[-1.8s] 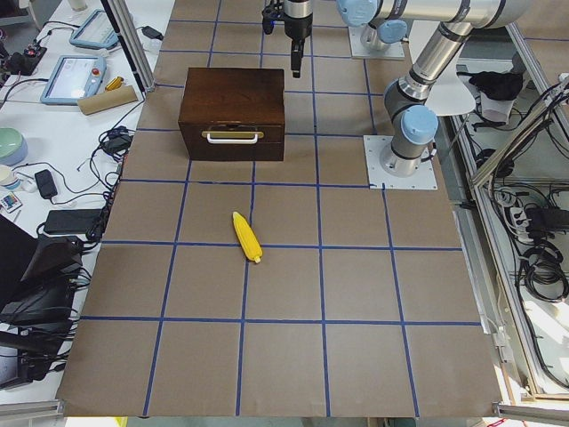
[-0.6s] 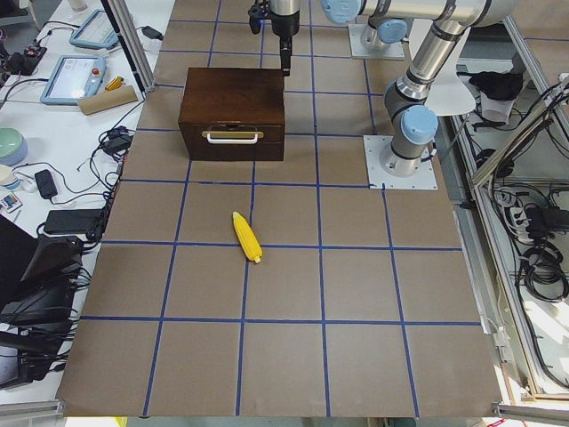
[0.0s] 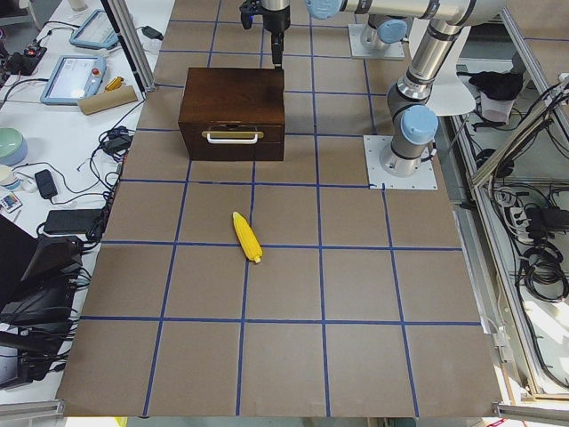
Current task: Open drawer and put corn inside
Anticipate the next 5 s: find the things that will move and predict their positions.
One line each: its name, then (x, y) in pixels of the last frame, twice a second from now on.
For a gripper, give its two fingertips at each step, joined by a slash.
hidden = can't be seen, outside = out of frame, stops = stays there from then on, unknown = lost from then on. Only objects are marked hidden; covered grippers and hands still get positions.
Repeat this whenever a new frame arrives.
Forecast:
robot's left gripper: (278, 72)/(279, 54) (275, 83)/(277, 64) (269, 120)/(268, 99) (248, 158)/(252, 136) (242, 173)/(246, 150) (242, 169)/(242, 144) (242, 163)/(240, 138) (240, 163)/(239, 138) (241, 165)/(239, 140) stops

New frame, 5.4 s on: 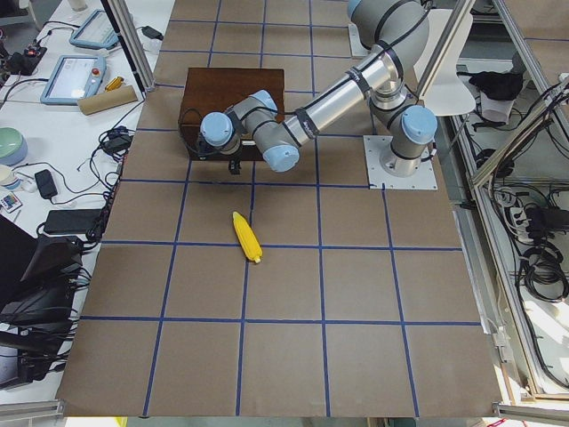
wooden drawer with white handle: (232, 120) (232, 125) (232, 131) (232, 136) (231, 141) (231, 145) (231, 148) stops
robot's left gripper: (238, 169)/(238, 145) (239, 175)/(239, 150) (241, 182)/(240, 157) (242, 188)/(241, 163) (243, 192)/(241, 167) (244, 196)/(242, 171) (244, 202)/(243, 176) (244, 204)/(243, 177) (240, 202)/(239, 175) (241, 220)/(245, 194) (239, 237)/(246, 212)

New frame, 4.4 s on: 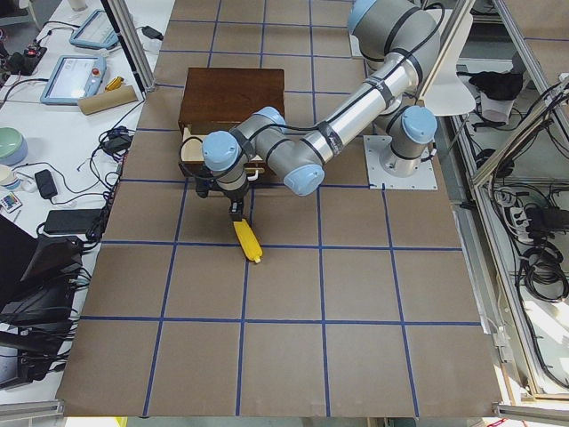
robot's left gripper: (241, 216)/(244, 189) (239, 235)/(245, 210) (241, 243)/(247, 218) (243, 247)/(248, 222) (243, 251)/(248, 227) (243, 253)/(249, 229) (245, 257)/(250, 233) (245, 259)/(251, 236) (246, 257)/(250, 239) (248, 249)/(248, 248) (248, 249)/(248, 248)

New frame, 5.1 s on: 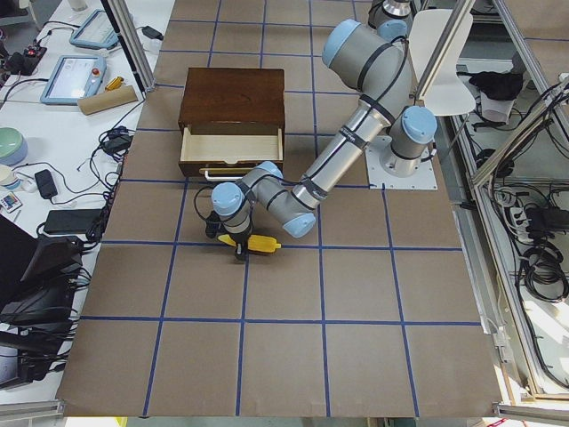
yellow corn cob: (250, 242) (245, 214) (241, 186) (237, 158) (234, 157) (232, 156) stops
robot's left gripper: (248, 249)/(248, 248) (248, 242)/(248, 241) (245, 212)/(245, 212) (237, 170)/(237, 169) (234, 148)/(234, 148) (233, 147)/(233, 144) (232, 152)/(231, 131) (233, 148)/(233, 125) (246, 120)/(246, 97) (256, 90)/(257, 69) (260, 65)/(262, 47)

